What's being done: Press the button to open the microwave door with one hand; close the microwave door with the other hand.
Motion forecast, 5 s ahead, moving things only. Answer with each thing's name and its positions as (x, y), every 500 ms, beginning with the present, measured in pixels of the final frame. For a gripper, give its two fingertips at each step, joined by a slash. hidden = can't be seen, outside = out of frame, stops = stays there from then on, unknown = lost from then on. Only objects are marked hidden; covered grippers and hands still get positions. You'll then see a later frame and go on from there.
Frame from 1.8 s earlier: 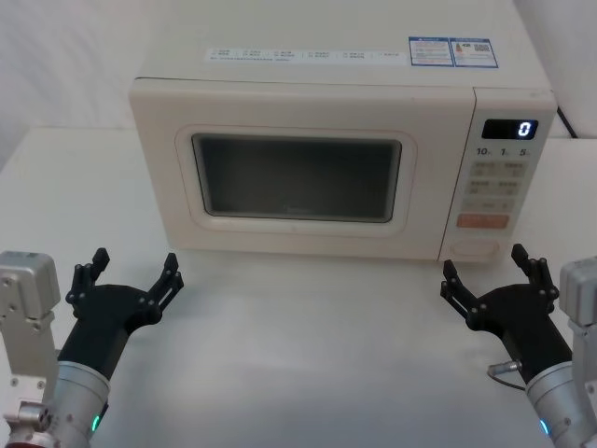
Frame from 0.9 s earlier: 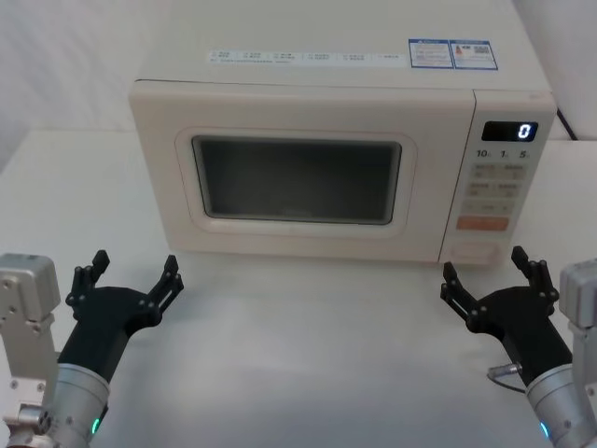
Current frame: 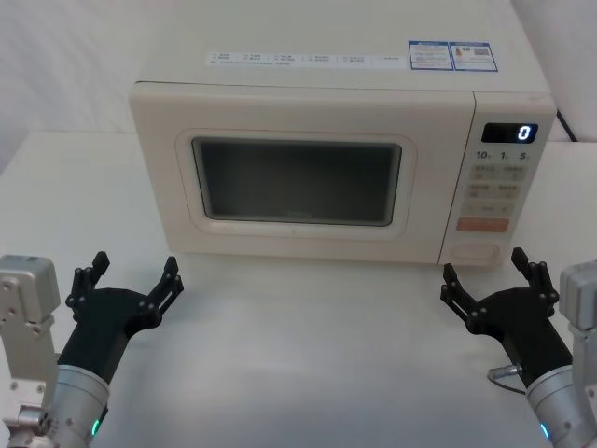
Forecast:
robot's right gripper: (452, 258)/(517, 245) (462, 255)/(506, 246) (479, 254)/(492, 251) (486, 255)/(488, 255) (485, 265)/(487, 264) (482, 271)/(484, 271) (477, 264)/(479, 264) (471, 253)/(472, 253) (467, 247)/(469, 247) (466, 243)/(468, 243) (469, 241)/(470, 241)

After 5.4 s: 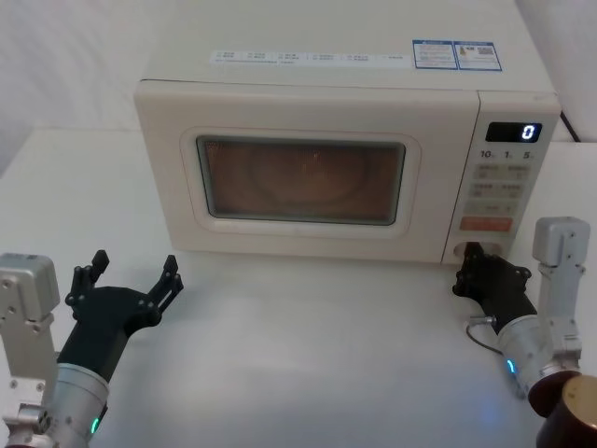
white microwave door: (307, 168) (273, 213) (240, 258) (203, 279) stops
robot's right gripper: (476, 240)/(478, 240) (483, 237)/(485, 237) (483, 236)/(484, 236) (487, 250)/(489, 250) (492, 269)/(494, 269) (490, 264)/(509, 260) (476, 266)/(521, 258) (471, 267)/(527, 257) stops

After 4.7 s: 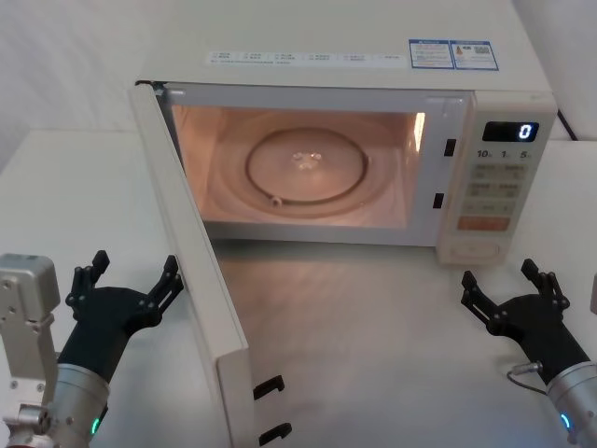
robot's left gripper: (106, 254)/(169, 258) (106, 254)/(169, 258) (106, 254)/(169, 258) (106, 254)/(169, 258) (106, 254)/(169, 258) (118, 254)/(157, 256) (132, 258)/(140, 258) (134, 259)/(136, 259) (132, 261)/(134, 261) (114, 259)/(115, 259) (105, 238)/(107, 238)

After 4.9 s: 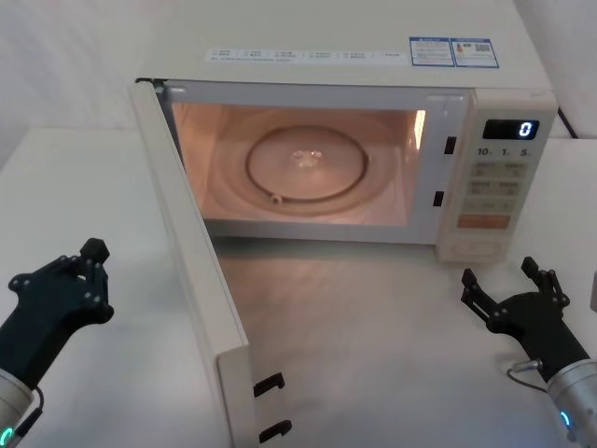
white microwave door: (203, 280) (203, 280) (239, 259) (276, 239) (294, 221) (300, 204) (305, 187) (305, 175) (304, 171) stops
robot's left gripper: (99, 244)/(101, 245) (155, 213)/(156, 213) (233, 203)/(234, 204) (285, 185)/(286, 185) (301, 171)/(303, 172) (317, 154)/(319, 155) (320, 141)/(322, 142) (328, 136)/(330, 137) (328, 131)/(330, 131) (326, 130)/(328, 130) (320, 129)/(322, 130)

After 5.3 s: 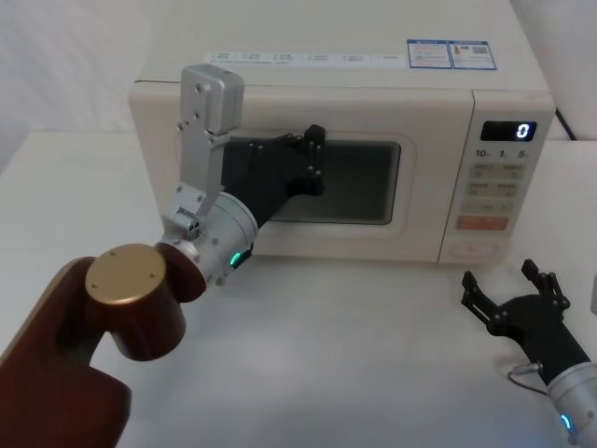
robot's left gripper: (318, 130)/(320, 130) (310, 139)/(311, 139) (276, 174)/(277, 175) (224, 205)/(232, 208) (184, 233)/(218, 242) (158, 246)/(216, 258) stops

